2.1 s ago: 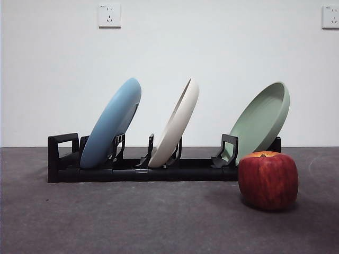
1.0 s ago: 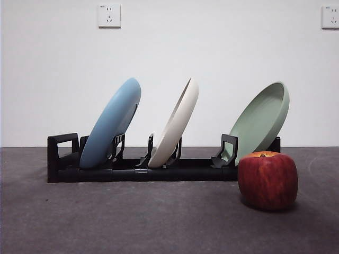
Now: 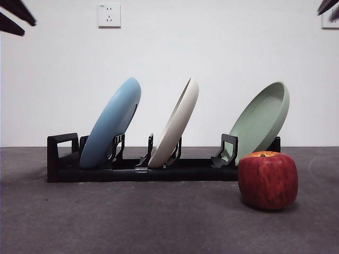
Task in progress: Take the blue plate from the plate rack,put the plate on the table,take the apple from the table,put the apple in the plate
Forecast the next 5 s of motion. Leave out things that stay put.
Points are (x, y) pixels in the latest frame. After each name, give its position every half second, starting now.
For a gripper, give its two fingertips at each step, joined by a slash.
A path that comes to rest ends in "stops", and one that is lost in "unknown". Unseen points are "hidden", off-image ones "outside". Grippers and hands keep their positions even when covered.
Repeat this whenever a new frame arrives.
blue plate: (111, 123) (111, 123) (111, 123) (111, 81) (85, 23) (82, 50) (108, 133) (127, 195) (131, 205) stops
left gripper: (35, 24)/(23, 34) (102, 31)/(80, 50) (137, 68)/(117, 78) (137, 46)/(120, 49) outside outside (163, 151)/(157, 143) (163, 224)/(159, 207) (181, 72)/(145, 65) outside outside
right gripper: (318, 14)/(331, 21) (306, 20)/(333, 36) (306, 21)/(334, 37) (307, 22)/(335, 38) (309, 25)/(337, 40) (310, 27)/(338, 42) (312, 29)/(338, 44) (314, 31)/(338, 46) (293, 32)/(338, 59) (236, 120)/(291, 133) (242, 192)/(298, 186)

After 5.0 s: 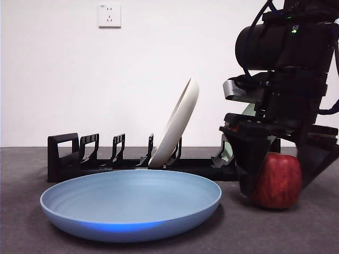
red apple: (273, 180) (211, 96) (151, 164) (140, 179) (136, 178) stops
left gripper: outside outside outside outside outside outside (27, 32)/(24, 34) (10, 61)/(7, 64) outside outside outside
right gripper: (245, 196)/(300, 189) (182, 105)/(236, 104) (119, 176)/(177, 169) (109, 180)/(171, 179) (154, 53)/(200, 69) (247, 10)/(261, 15) (289, 38)/(292, 41) (303, 54)/(306, 58) (308, 59)/(310, 64) stops

